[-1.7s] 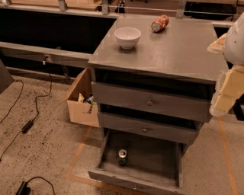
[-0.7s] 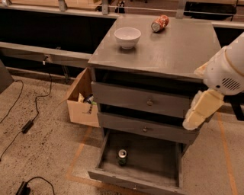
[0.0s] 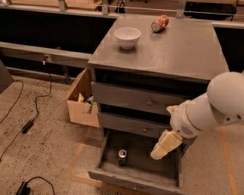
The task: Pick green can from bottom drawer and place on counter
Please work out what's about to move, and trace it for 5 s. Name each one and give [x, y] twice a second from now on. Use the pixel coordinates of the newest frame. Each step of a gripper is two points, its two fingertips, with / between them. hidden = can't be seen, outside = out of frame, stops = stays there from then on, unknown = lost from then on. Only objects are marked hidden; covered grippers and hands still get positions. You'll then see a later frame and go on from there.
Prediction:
robot gripper: [153, 157]/[167, 109] [144, 155]/[160, 111] [141, 155]/[158, 112] [139, 160]/[153, 122] [138, 165]/[149, 130] [137, 169]/[147, 136] [136, 171]/[146, 140] [134, 172]/[143, 142] [130, 173]/[139, 145] [126, 173]/[137, 146] [122, 172]/[134, 146]

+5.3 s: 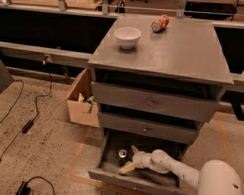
green can: [122, 157] [122, 157] [122, 157] [123, 158] [129, 157] [138, 155] [147, 153] [156, 144] [155, 145] [161, 132] [167, 118]
robot gripper: [120, 171]/[132, 146] [119, 169]/[130, 146] [119, 163]/[125, 149] [119, 162]/[125, 151] [125, 161]/[132, 150] [135, 160]/[142, 148] [144, 158]/[152, 145] [153, 149]/[161, 136] [152, 150]/[161, 137] [157, 137]/[167, 123] [163, 125]/[173, 110]

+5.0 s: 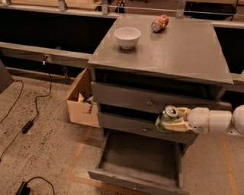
green can: [167, 118] [178, 94] [186, 81] [194, 74] [208, 61] [208, 54] [208, 41] [200, 40] [194, 42] [190, 45] [190, 48]
robot gripper: [163, 125]/[173, 110] [174, 100]/[186, 84] [182, 86]/[195, 70] [189, 78]/[203, 63] [203, 64]/[218, 51] [204, 57]/[218, 44] [203, 43]/[218, 32] [195, 44]/[209, 31] [189, 46]/[202, 33] [185, 49]/[198, 35] [185, 54]/[196, 36]

